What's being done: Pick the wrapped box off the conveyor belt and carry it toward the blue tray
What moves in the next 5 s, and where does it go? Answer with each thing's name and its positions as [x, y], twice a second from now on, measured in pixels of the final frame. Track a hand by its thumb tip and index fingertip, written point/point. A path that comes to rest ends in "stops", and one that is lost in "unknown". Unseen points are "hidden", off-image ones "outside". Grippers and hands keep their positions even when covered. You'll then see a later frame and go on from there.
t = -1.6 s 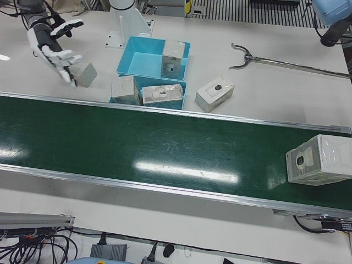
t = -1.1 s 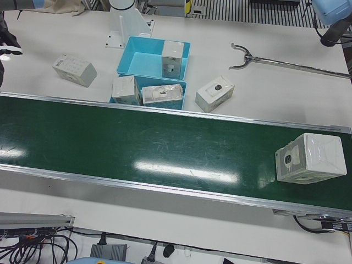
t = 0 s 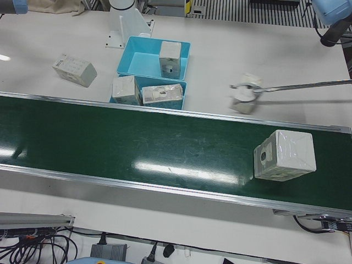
plastic-wrapped white box: [285, 155] [273, 154] [260, 152] [248, 151] [236, 149] [224, 148] [213, 146] [202, 145] [189, 144] [176, 142] [164, 141]
white printed carton: [246, 94] [283, 100] [320, 105] hidden hidden hidden hidden hidden hidden hidden hidden
white printed carton: [171, 59] [171, 58] [171, 58] [236, 80] [327, 111] hidden hidden hidden hidden hidden hidden
white printed carton: [127, 92] [127, 92] [127, 92] [127, 92] [127, 92] [127, 92] [124, 93] [122, 94] [121, 96] [188, 68] [250, 58]
metal reacher with green handle: [294, 87] [281, 75] [267, 63] [284, 57] [310, 58] [272, 71] [242, 86] [224, 95] [224, 93] [268, 66] [291, 52]
human hand on the right: outside outside [336, 74]/[339, 82] outside outside [342, 80]/[340, 86] [321, 85]/[319, 96] [303, 89]/[302, 103] [303, 87]/[305, 101] outside outside

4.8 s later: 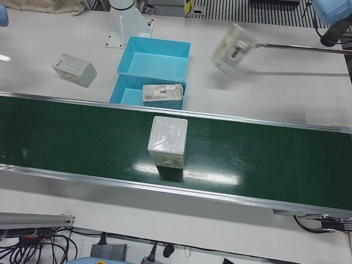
plastic-wrapped white box: [168, 141] [157, 140] [146, 139] [135, 138] [124, 137] [113, 135] [102, 134] [91, 133] [81, 132] [71, 130] [61, 129]
white printed carton: [234, 48] [280, 76] [326, 103] hidden hidden hidden hidden hidden hidden hidden hidden
white printed carton: [162, 96] [162, 96] [162, 96] [162, 96] [170, 77] [223, 77] [306, 100] hidden hidden [347, 111] [347, 111]
metal reacher with green handle: [297, 48] [281, 60] [265, 72] [258, 79] [262, 67] [270, 59] [279, 61] [283, 62] stops

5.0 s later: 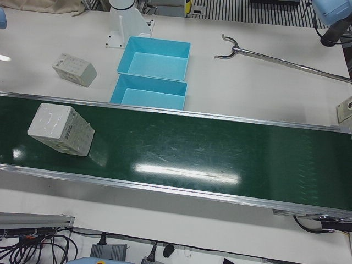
plastic-wrapped white box: [61, 129] [51, 128] [41, 127] [31, 125] [24, 124] [17, 123] [11, 121] [9, 115] [14, 96] [26, 67] [66, 47]
five-fingered robot hand: outside outside outside outside outside outside outside [8, 88]/[3, 131] [13, 70]/[8, 113] [23, 39]/[16, 82] [62, 17]/[60, 59]

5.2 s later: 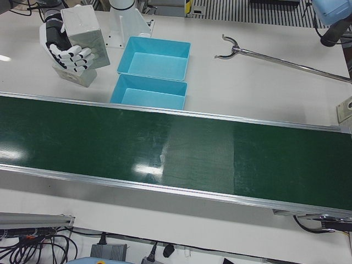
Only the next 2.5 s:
plastic-wrapped white box: [85, 37] [96, 42] [106, 47] [113, 61] [120, 76] [127, 91]
five-fingered robot hand: [80, 7]/[80, 48] [87, 16]/[94, 52] [93, 25]/[108, 55] [84, 20]/[84, 64] [74, 16]/[60, 72] [65, 12]/[36, 81]

